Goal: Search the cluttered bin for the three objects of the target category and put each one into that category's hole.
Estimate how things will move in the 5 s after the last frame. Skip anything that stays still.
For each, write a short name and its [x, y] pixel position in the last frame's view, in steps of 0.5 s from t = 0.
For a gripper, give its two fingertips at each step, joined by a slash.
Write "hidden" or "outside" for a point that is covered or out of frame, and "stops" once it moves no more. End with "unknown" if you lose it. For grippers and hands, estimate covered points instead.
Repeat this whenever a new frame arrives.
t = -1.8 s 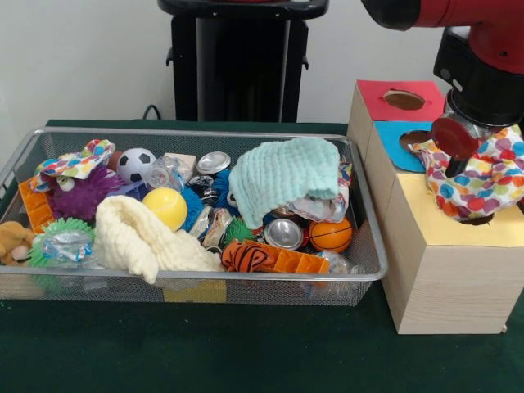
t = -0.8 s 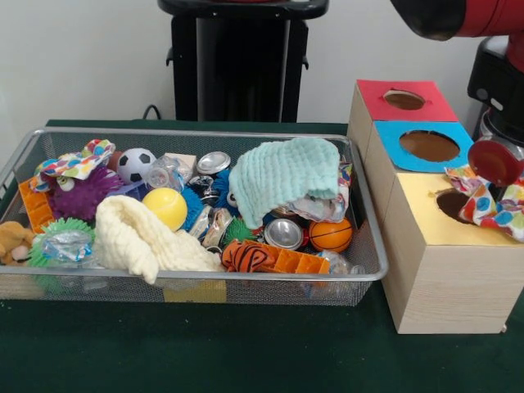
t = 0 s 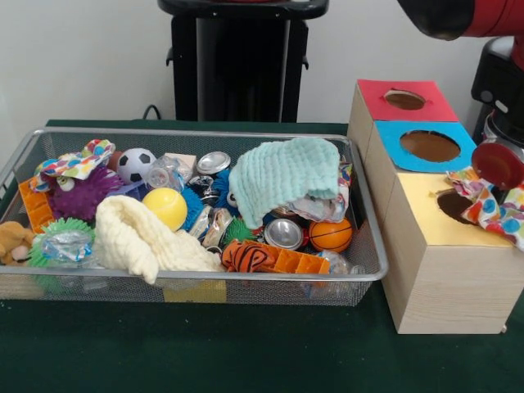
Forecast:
crumpled polka-dot wrapper: [501, 204] [498, 205] [485, 211] [483, 217] [482, 217] [477, 213] [473, 209] [473, 206] stops
gripper: [492, 213]/[492, 213] [492, 214]/[492, 214] [479, 227]/[479, 227] [456, 254]/[456, 254] [453, 262]/[453, 262] [445, 258]/[445, 258] [434, 246]/[434, 246] [433, 234]/[433, 234] [438, 223]/[438, 223] [442, 213]/[442, 213] [448, 206]/[448, 206]

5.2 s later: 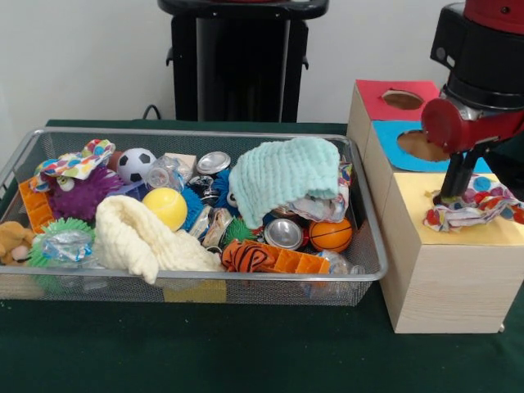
gripper: [450, 198]/[450, 198] [433, 165]/[433, 165] [365, 139]/[365, 139] [240, 122]/[240, 122] [127, 102]/[127, 102] [80, 93]/[80, 93] [39, 118]/[39, 118] [4, 140]/[4, 140] [36, 186]/[36, 186] [77, 189]/[77, 189] [84, 157]/[67, 167]

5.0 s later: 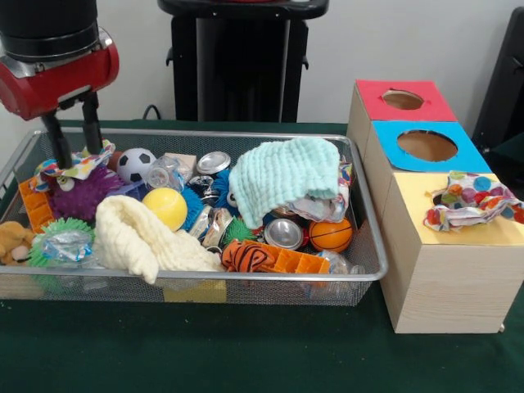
gripper: [82, 169]/[81, 169] [89, 140]/[56, 157] [109, 114]/[80, 131] [104, 126]/[77, 143] [98, 147]/[73, 164] [106, 169]/[82, 186] [106, 169]/[82, 187] [99, 154]/[75, 170] [95, 146]/[70, 162] [89, 148]/[65, 164] [77, 140]/[55, 155]

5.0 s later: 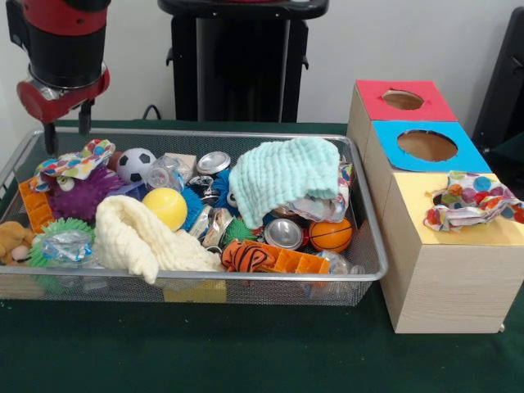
crumpled polka-dot wrapper: [74, 164] [74, 165] [76, 170] [78, 168] [77, 166] [74, 144] [102, 122] [180, 111] [330, 97] [480, 101] [517, 163]
gripper: [77, 140]/[55, 155] [90, 142]/[70, 157] [101, 161]/[83, 177] [105, 172]/[92, 184] [97, 178]/[97, 178] [95, 164]/[95, 164] [117, 134]/[117, 134] [195, 122]/[195, 122] [333, 108]/[333, 108] [514, 96]/[514, 96] outside

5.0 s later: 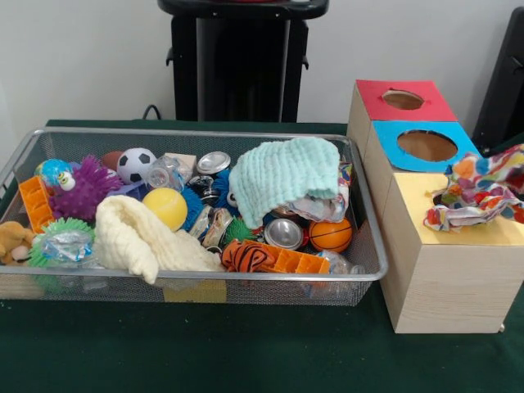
crumpled polka-dot wrapper: [520, 170] [485, 179] [466, 150] [453, 147] [435, 154] [426, 168] [430, 185] [425, 190] [405, 176] [435, 179] [467, 187]
gripper: outside outside [520, 149]/[520, 149] [499, 149]/[499, 149] [465, 164]/[465, 164] [457, 177]/[457, 177] [468, 194]/[468, 194] [449, 197]/[449, 197] [426, 184]/[426, 184] [464, 183]/[464, 183] [498, 194]/[498, 194]

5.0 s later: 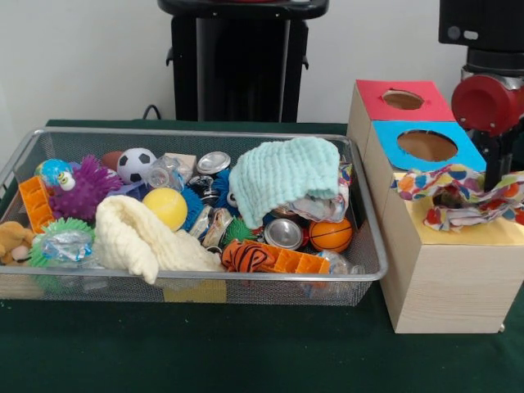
crumpled polka-dot wrapper: [467, 187] [467, 195] [448, 199] [419, 192] [418, 190] [422, 191] [427, 195] [431, 199] [440, 204] stops
gripper: [495, 191]/[495, 191] [496, 203]/[496, 203] [474, 206]/[474, 206] [438, 204]/[438, 204] [436, 205]/[436, 205] [442, 211]/[442, 211] [449, 217]/[449, 217] [451, 228]/[451, 228] [462, 236]/[462, 236] stops

